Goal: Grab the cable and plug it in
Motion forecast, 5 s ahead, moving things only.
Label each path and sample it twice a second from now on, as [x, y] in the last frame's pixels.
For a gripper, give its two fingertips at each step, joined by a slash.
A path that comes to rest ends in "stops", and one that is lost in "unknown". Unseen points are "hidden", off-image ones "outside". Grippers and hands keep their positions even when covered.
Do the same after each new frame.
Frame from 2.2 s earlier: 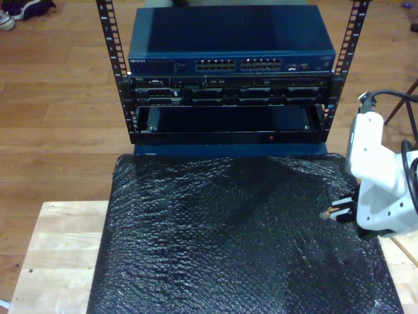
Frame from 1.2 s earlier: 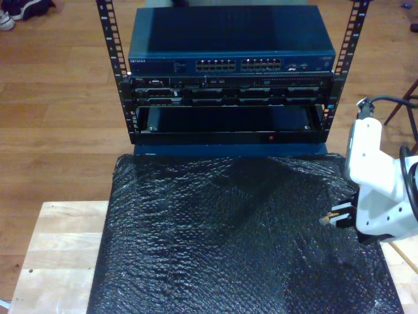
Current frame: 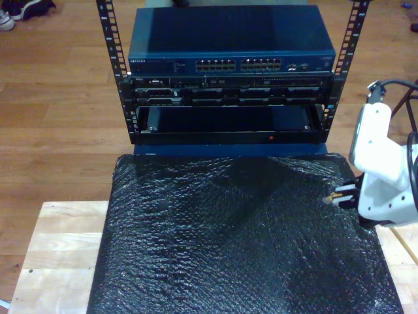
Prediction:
yellow ethernet cable: [381, 219] [386, 195] [387, 203] [372, 210] [361, 199] [348, 185] [335, 171] [337, 167] [341, 167] [345, 167] [346, 168]
robot's right gripper: [345, 203]/[347, 197] [354, 167]/[356, 162] [329, 135]/[330, 130] [295, 123]/[295, 118] [280, 101]/[280, 95] [260, 94]/[259, 89] [245, 85]/[244, 80] [260, 70]/[260, 66] [266, 69]/[267, 64] [285, 71]/[285, 66] [284, 75]/[284, 70]

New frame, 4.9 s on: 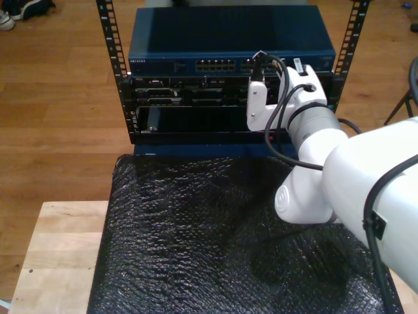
yellow ethernet cable: [346, 167] [346, 172] [349, 171] [346, 171] [343, 171] [341, 170] [340, 170] stops
robot's right gripper: [285, 71]/[285, 66] [286, 78]/[286, 74] [294, 76]/[294, 72] [293, 78]/[294, 74] [289, 76]/[289, 72] [288, 74]/[289, 71] [283, 76]/[284, 73] stops

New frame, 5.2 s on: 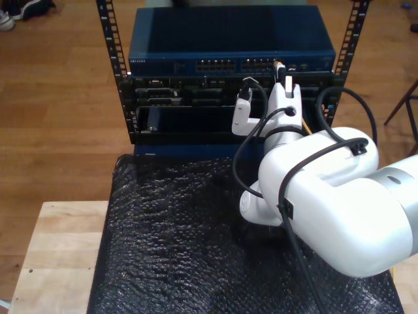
robot's right gripper: [282, 75]/[282, 72] [282, 73]/[282, 70] [283, 74]/[284, 71] [286, 74]/[286, 71] [284, 74]/[285, 71] [282, 74]/[283, 70] [280, 70]/[281, 67] [279, 76]/[282, 64] [283, 83]/[287, 67] [284, 102]/[290, 71] [325, 111]/[329, 73]

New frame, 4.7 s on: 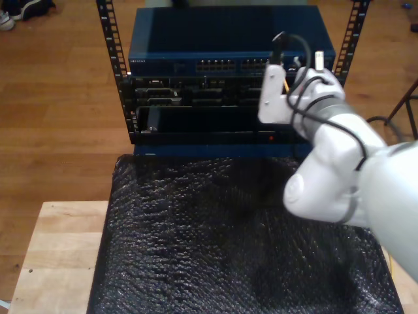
robot's right gripper: [297, 98]/[303, 65] [350, 121]/[349, 82] outside outside outside outside outside outside outside outside outside

